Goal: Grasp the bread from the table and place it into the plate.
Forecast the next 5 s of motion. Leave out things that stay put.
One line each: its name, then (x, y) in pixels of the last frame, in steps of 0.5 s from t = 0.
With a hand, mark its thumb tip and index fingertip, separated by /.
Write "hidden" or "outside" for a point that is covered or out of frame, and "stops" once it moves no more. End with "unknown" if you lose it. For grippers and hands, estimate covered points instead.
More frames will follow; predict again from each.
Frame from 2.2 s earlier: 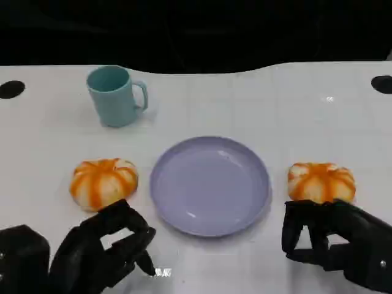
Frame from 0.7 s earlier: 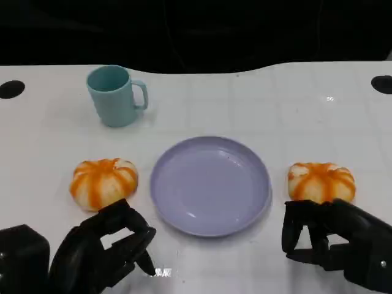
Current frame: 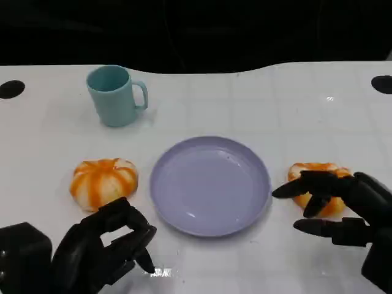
orange striped bread: (322, 189) (322, 189) (322, 189) (322, 189) (322, 189) (321, 188) (320, 186) (322, 183) (315, 159) (286, 147) (252, 140)
right robot hand: (294, 225)/(273, 194) (304, 220)/(281, 166) (317, 223)/(288, 158) (321, 223)/(288, 162) (317, 220)/(285, 170) (313, 214)/(282, 176) (307, 205)/(282, 179) (305, 201)/(295, 186) (297, 180)/(294, 169) (274, 167)/(273, 162) (248, 159)/(247, 159)

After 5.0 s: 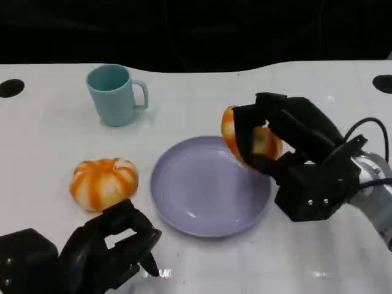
orange striped bread: (252, 140) (236, 164) (218, 178) (203, 160) (202, 168) (193, 179) (190, 183) stops
right robot hand: (248, 159)/(247, 159) (232, 182)/(229, 181) (222, 207)/(196, 184) (223, 202)/(186, 154) (228, 196)/(192, 144) (232, 187)/(201, 148) (254, 202)/(233, 178) (289, 233)/(281, 225) (298, 260)/(297, 253) (295, 260)/(299, 252) (292, 256)/(296, 248)

